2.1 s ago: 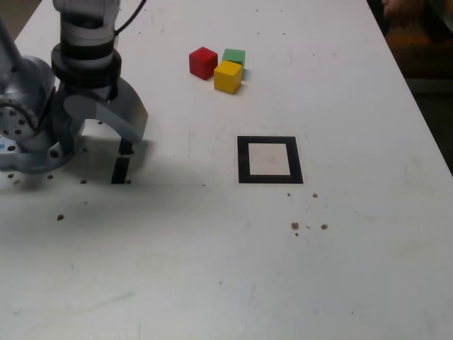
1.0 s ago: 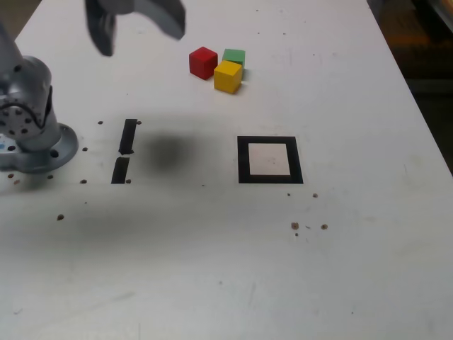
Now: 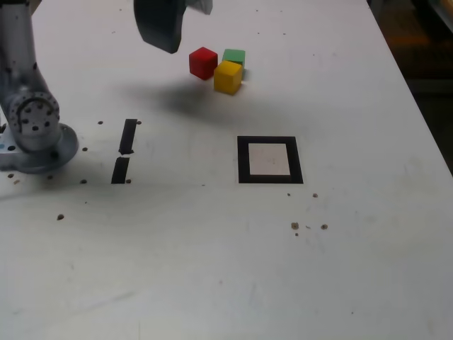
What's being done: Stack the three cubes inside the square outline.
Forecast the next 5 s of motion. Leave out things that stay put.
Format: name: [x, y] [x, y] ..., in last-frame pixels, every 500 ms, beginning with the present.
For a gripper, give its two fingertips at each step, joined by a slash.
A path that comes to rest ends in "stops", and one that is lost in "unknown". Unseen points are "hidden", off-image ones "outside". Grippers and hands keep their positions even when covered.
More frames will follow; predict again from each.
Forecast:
red cube: [203, 63] [203, 63] [203, 63] [203, 63] [202, 58] [194, 19] [258, 92] [282, 141] [270, 142] [268, 145] [269, 147]
gripper: [194, 34]/[163, 48] [203, 53]/[176, 65] [204, 61]/[183, 71] [207, 73]/[195, 79] [204, 67]/[197, 71] [197, 25]/[183, 26] [262, 96]/[245, 95] [281, 153]/[264, 150] [267, 149]/[250, 147] [272, 160]/[255, 158] [271, 158]/[254, 155]

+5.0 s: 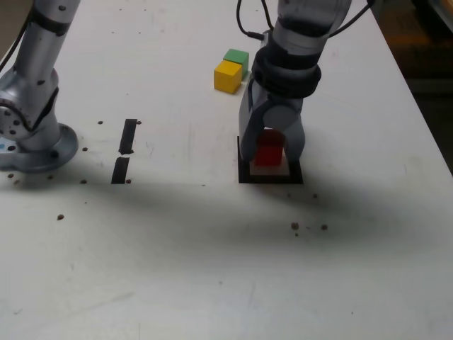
yellow cube: [228, 77] [228, 77] [228, 77] [228, 77] [228, 77] [228, 77] [226, 77] [222, 73] [228, 70] [241, 86] [257, 111]
gripper: [271, 157]/[254, 154] [274, 158]/[256, 154] [303, 167]/[251, 156] [304, 127]/[241, 115] [232, 77]/[179, 54] [244, 94]/[199, 75] [224, 90]/[209, 84] [217, 80]/[203, 74] [224, 71]/[206, 66] [249, 115]/[230, 110] [276, 136]/[257, 134]

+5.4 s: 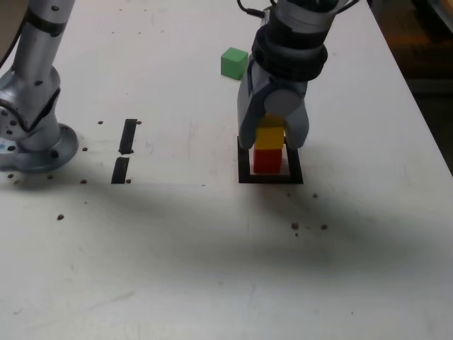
green cube: [234, 64] [234, 64] hidden hidden hidden [234, 64] [229, 63] [225, 31] [255, 89] [263, 112] [266, 111]
gripper: [273, 145]/[254, 142] [270, 152]/[250, 148] [309, 157]/[247, 144] [287, 69]/[220, 58] [248, 45]/[200, 23] [244, 73]/[208, 53] [233, 72]/[220, 66] [231, 41]/[215, 35] [260, 94]/[240, 89] [266, 123]/[246, 118] [268, 118]/[248, 113]

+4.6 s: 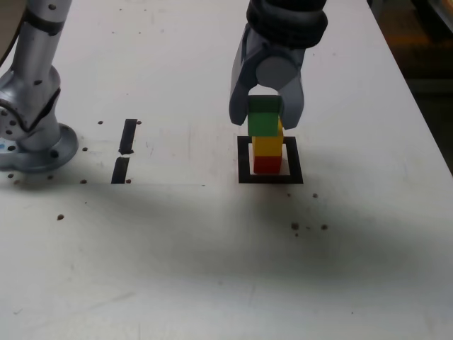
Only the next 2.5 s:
gripper: [266, 123]/[246, 118] [268, 117]/[248, 112] [282, 122]/[251, 115] [311, 128]/[246, 111] [240, 80]/[173, 64] [179, 100]/[114, 89]

